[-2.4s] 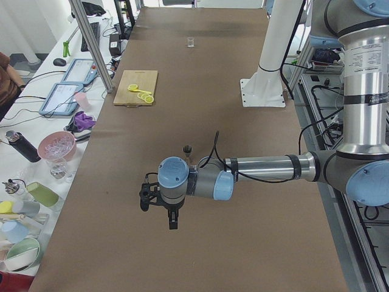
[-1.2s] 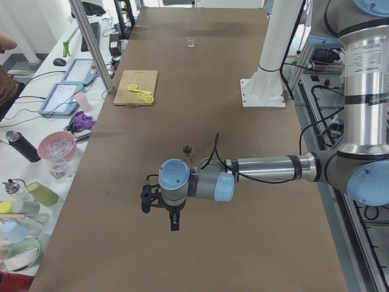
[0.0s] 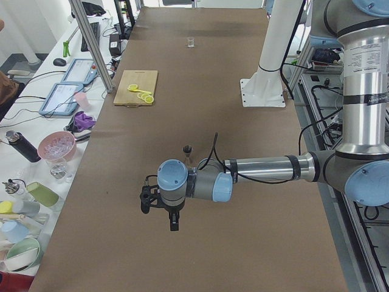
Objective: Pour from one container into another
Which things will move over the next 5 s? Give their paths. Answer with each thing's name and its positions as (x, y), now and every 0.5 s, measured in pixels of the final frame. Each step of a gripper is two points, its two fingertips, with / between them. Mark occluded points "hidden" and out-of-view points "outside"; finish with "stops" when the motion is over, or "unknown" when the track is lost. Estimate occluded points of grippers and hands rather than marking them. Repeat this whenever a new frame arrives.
robot's left gripper: (175, 225)/(175, 202) (174, 222)/(174, 200) (175, 221)/(175, 199) (175, 221)/(175, 199) (175, 222)/(175, 199) (178, 211)/(175, 189) (189, 182)/(183, 163) (203, 148)/(194, 132) (210, 137)/(202, 122) (218, 139)/(211, 124) (227, 135)/(220, 121)

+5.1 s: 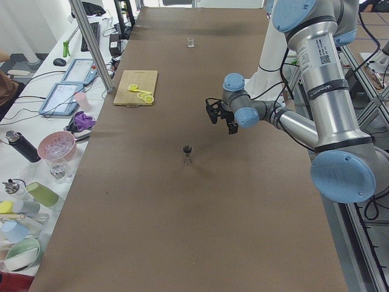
robot's left gripper: (230, 133)/(223, 120) (230, 136)/(224, 122) (216, 144)/(212, 131) (203, 148)/(200, 134) (200, 150)/(198, 137) (200, 156)/(196, 143) (197, 158)/(194, 145) (194, 158)/(191, 145) (193, 161)/(190, 148) (192, 163)/(190, 150) (190, 159)/(188, 147)
robot's right gripper: outside (193, 1)/outside (192, 2)/(189, 1) (191, 1)/outside (189, 4)/(185, 1) (188, 11)/(183, 8) (193, 21)/(186, 17) (198, 26)/(190, 23) stops

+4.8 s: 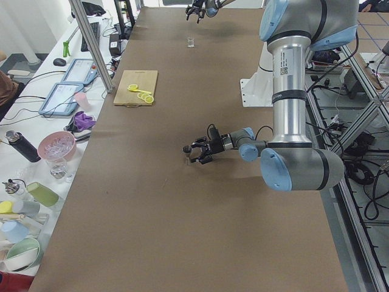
steel jigger: (188, 155) (188, 155) (188, 155) (187, 155) (187, 154) (185, 144) (183, 135) (182, 125) (186, 108) (190, 92) (195, 76)
robot's left gripper: (191, 161)/(189, 148) (189, 161)/(187, 149) (189, 162)/(187, 150) (188, 162)/(186, 151) (185, 158)/(185, 154) (182, 154)/(182, 151) (177, 142)/(177, 140) (180, 128)/(181, 126) (184, 109)/(186, 108) (190, 94)/(193, 93) (193, 77)/(196, 76)
robot's right gripper: (199, 26)/(189, 23) (202, 26)/(192, 23) (201, 26)/(191, 23) (199, 29)/(190, 26) (198, 32)/(189, 28) (198, 34)/(190, 30) (201, 36)/(192, 33) (201, 38)/(192, 35) (201, 39)/(191, 37) (199, 41)/(190, 38) (198, 41)/(188, 39)

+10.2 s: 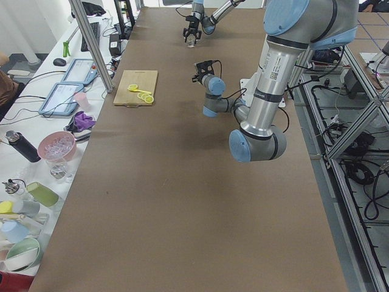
small clear glass: (191, 42) (191, 42) (191, 42) (191, 42) (191, 42) (191, 42) (190, 42) (189, 41) (187, 40) (184, 39) (181, 39)
robot's right gripper: (196, 47)/(187, 45) (196, 47)/(188, 46) (196, 48)/(188, 46) (196, 48)/(188, 47) (196, 48)/(188, 47) (194, 48)/(189, 47) (194, 48)/(189, 47) (193, 48)/(188, 47) (190, 47)/(185, 46) (189, 45)/(183, 44) (186, 45)/(181, 44)

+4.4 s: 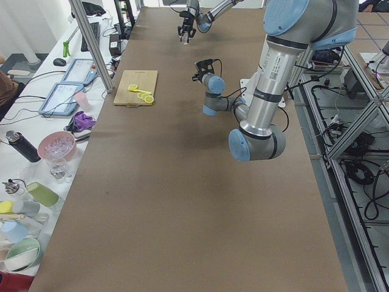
small clear glass: (185, 39) (182, 39) (182, 38) (187, 35) (193, 33) (196, 32) (194, 34) (195, 37) (195, 40) stops
robot's left gripper: (198, 74)/(201, 73) (198, 74)/(201, 73) (198, 74)/(201, 73) (198, 73)/(201, 73) (197, 73)/(200, 72) (197, 72)/(200, 71) (197, 71)/(199, 70) (196, 70)/(199, 69) (196, 69)/(199, 68) stops
robot's right gripper: (189, 46)/(183, 44) (187, 45)/(181, 44) (183, 45)/(177, 44) (189, 42)/(182, 42) (201, 39)/(194, 40) (201, 40)/(194, 41) (200, 41)/(192, 42) (200, 45)/(192, 45) (201, 49)/(194, 49) stops

